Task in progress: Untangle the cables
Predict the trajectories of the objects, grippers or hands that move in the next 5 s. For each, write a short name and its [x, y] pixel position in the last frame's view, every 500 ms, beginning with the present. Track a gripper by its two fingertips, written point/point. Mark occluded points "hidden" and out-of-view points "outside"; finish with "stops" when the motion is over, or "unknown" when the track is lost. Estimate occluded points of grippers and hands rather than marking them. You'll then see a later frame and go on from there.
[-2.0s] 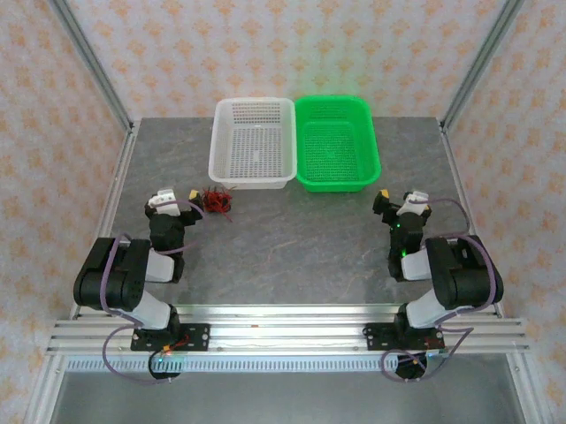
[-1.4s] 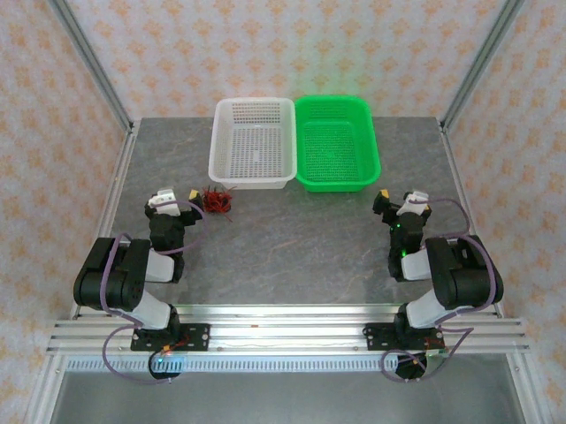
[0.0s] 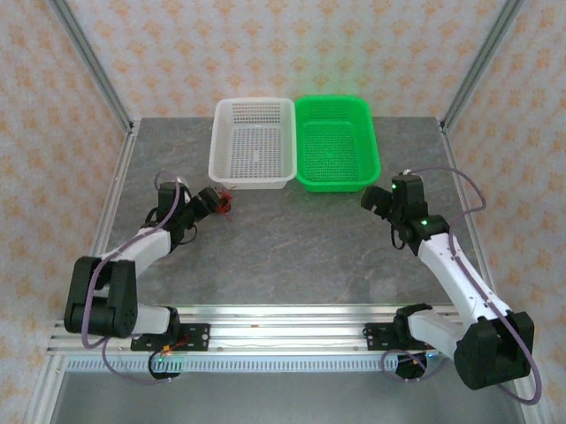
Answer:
tangle of red and black cables: [217, 201] [219, 200] [218, 206] [233, 219] [260, 246] [263, 243] [267, 238] [272, 231] [272, 234] [272, 236] [273, 231]
red cable: [217, 201] [219, 200] [218, 206] [233, 219] [260, 246] [263, 243] [267, 238] [273, 231] [273, 233] [273, 235] [275, 230]
robot's left gripper: [197, 208]/[214, 196] [201, 199]/[218, 189] [207, 197]/[208, 196] [221, 209]/[222, 208] [250, 237]/[252, 236] [255, 234]/[256, 233] [257, 225]/[258, 224] [261, 226]/[262, 226] [264, 240]/[265, 239] [264, 234]/[265, 233] [264, 231]/[264, 230]
robot's right gripper: [371, 195]/[399, 207] [368, 201]/[394, 213] [368, 203]/[388, 212] [333, 213]/[353, 217] [271, 241]/[290, 247] [266, 246]/[277, 250] [278, 240]/[278, 240] [288, 232]/[288, 232] [289, 237]/[308, 242] [282, 235]/[293, 250] [278, 236]/[280, 237]

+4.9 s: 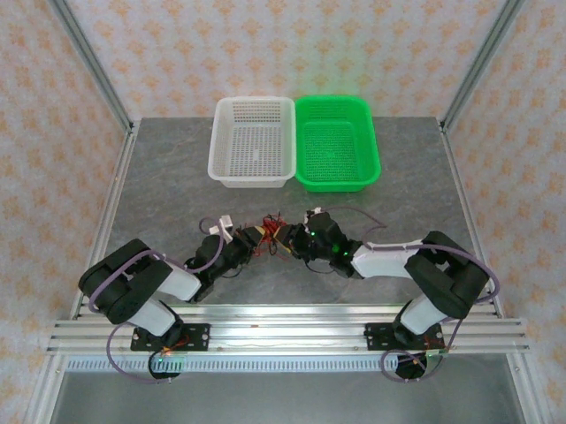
tangle of red and black cables: [272, 232] [281, 226] [284, 236] [285, 246] [285, 248] [283, 245] [282, 242] [292, 244] [298, 245] stops
red cable: [272, 231] [283, 226] [286, 236] [287, 246] [287, 248] [285, 245] [283, 241] [294, 243] [300, 245] stops
robot's left gripper: [264, 232]/[264, 231] [270, 217]/[271, 216] [273, 230]/[274, 229] [272, 238]/[274, 238] [273, 239]/[275, 238] [270, 237]/[272, 237] [261, 230]/[263, 230] [248, 228]/[265, 226] [262, 244]/[288, 245] [270, 255]/[294, 249] [284, 235]/[303, 224]
robot's right gripper: [276, 235]/[280, 240] [300, 224]/[301, 224] [313, 237]/[317, 236] [296, 241]/[310, 240] [284, 235]/[297, 234] [280, 241]/[290, 240] [300, 233]/[301, 233] [307, 243]/[307, 243] [308, 239]/[308, 239] [307, 237]/[307, 237] [308, 243]/[308, 243]

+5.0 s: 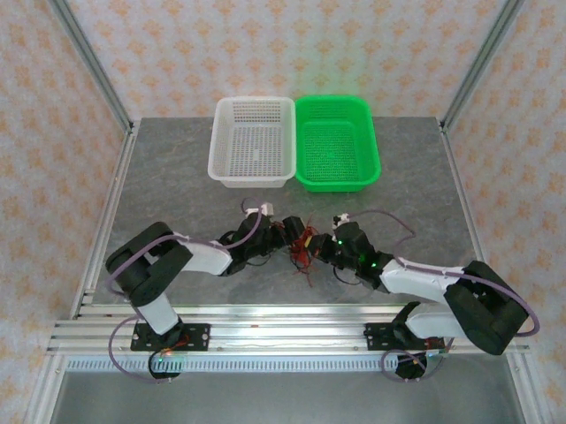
tangle of red and black cables: [301, 246] [299, 246] [301, 237] [297, 234] [292, 232] [286, 222] [283, 213] [284, 210] [285, 211] [291, 227] [293, 243]
red cable: [302, 246] [301, 246] [303, 240] [299, 237] [294, 236] [288, 227] [285, 218] [287, 215] [290, 215] [298, 229] [298, 245]
robot's left gripper: [283, 235]/[302, 224] [297, 229]/[298, 228] [292, 217]/[293, 216] [288, 215]/[290, 214] [288, 210]/[290, 209] [289, 197]/[290, 197] [285, 191]/[286, 190] [284, 188]/[285, 187] [275, 189]/[276, 188] [274, 216]/[275, 215] [276, 238]/[277, 237]
robot's right gripper: [308, 242]/[308, 243] [307, 245]/[308, 245] [322, 244]/[322, 244] [319, 238]/[321, 239] [306, 239]/[321, 246] [298, 242]/[311, 248] [295, 226]/[303, 230] [293, 226]/[299, 227] [310, 216]/[313, 216] [333, 225]/[336, 225] [335, 244]/[345, 245]

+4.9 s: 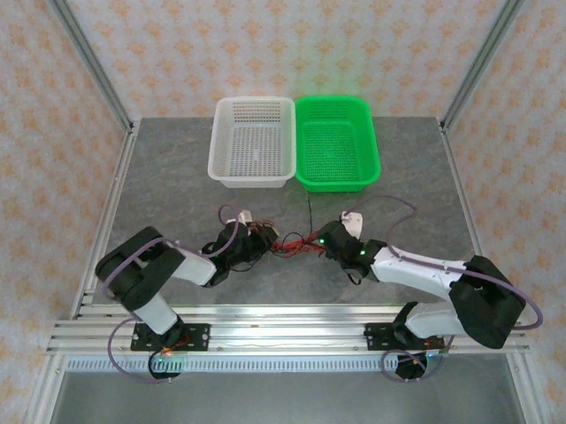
tangle of red and black cables: [293, 242] [294, 245] [293, 244] [291, 235] [289, 231] [285, 244] [281, 254] [275, 252] [272, 254] [271, 255] [284, 251]
red cable: [298, 245] [299, 246] [298, 245] [298, 236] [297, 231] [291, 243] [285, 253] [279, 252] [277, 254] [275, 256] [295, 249]
robot's left gripper: [276, 234]/[277, 232] [278, 239]/[278, 238] [278, 235]/[279, 234] [275, 224]/[276, 223] [272, 216]/[273, 216] [268, 232]/[270, 232] [241, 235]/[267, 231] [223, 224]/[253, 218] [229, 245]/[250, 240] [233, 248]/[240, 247] [232, 247]/[238, 244]
robot's right gripper: [336, 239]/[345, 241] [325, 248]/[339, 255] [327, 250]/[338, 256] [340, 234]/[341, 235] [350, 225]/[354, 225] [317, 235]/[334, 239] [292, 232]/[309, 235] [280, 231]/[297, 231] [274, 238]/[289, 237] [288, 248]/[294, 248] [335, 241]/[337, 241]

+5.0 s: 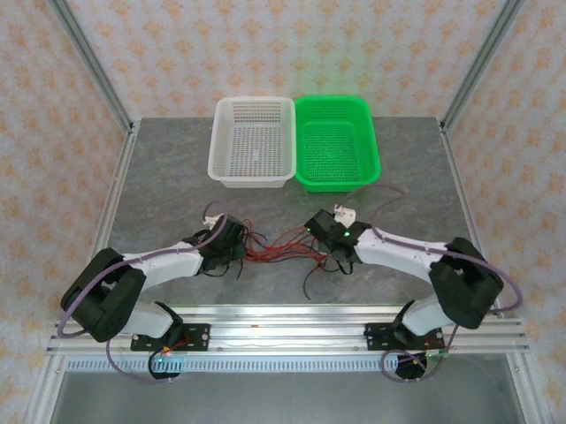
tangle of red and black cables: [284, 251] [291, 239] [280, 240] [277, 240] [278, 240] [280, 240] [283, 240] [285, 239] [284, 235] stops
red cable: [295, 249] [308, 241] [294, 238] [288, 239] [287, 241] [290, 243] [293, 245] [296, 245] [304, 241] [313, 238] [319, 238]
robot's left gripper: [232, 247]/[238, 244] [228, 229]/[244, 223] [225, 220]/[246, 213] [237, 237]/[253, 231] [232, 239]/[243, 234] [214, 237]/[228, 229] [206, 222]/[232, 212] [233, 234]/[257, 230] [222, 235]/[243, 227] [205, 230]/[226, 218] [212, 213]/[234, 203]
robot's right gripper: [335, 241]/[337, 242] [354, 234]/[368, 238] [303, 229]/[320, 229] [280, 239]/[293, 239] [309, 244]/[309, 244] [332, 244]/[333, 244] [337, 230]/[350, 234] [325, 239]/[337, 243] [342, 238]/[342, 238] [372, 234]/[372, 234] [362, 220]/[377, 226]

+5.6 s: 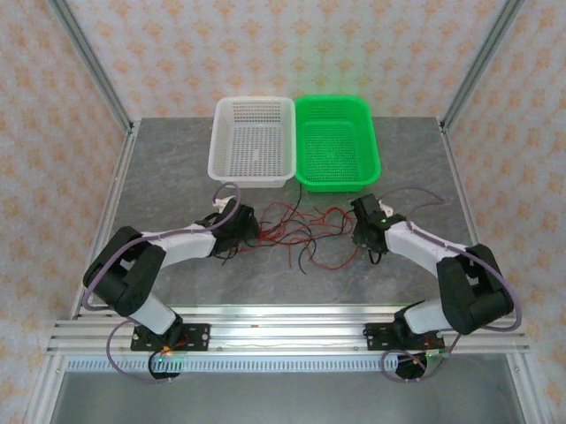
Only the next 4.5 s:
tangle of red and black cables: [291, 232] [285, 232] stops
red cable: [325, 238] [331, 236] [336, 223] [339, 211] [338, 215] [337, 209] [337, 206] [337, 203] [333, 186] [338, 130]
robot's left gripper: [233, 230]/[251, 225] [204, 233]/[221, 224] [204, 231]/[221, 221] [222, 190]/[246, 188] [271, 171]/[290, 195] [305, 187]/[310, 210] [290, 181]/[298, 209] [306, 191]/[312, 219] [308, 204]/[308, 204] [282, 199]/[282, 199]
robot's right gripper: [363, 236]/[373, 240] [372, 219]/[372, 219] [371, 183]/[371, 183] [356, 171]/[356, 171] [340, 184]/[340, 184] [336, 184]/[336, 184] [339, 177]/[339, 176] [338, 172]/[338, 172] [343, 159]/[343, 159] [363, 81]/[364, 81]

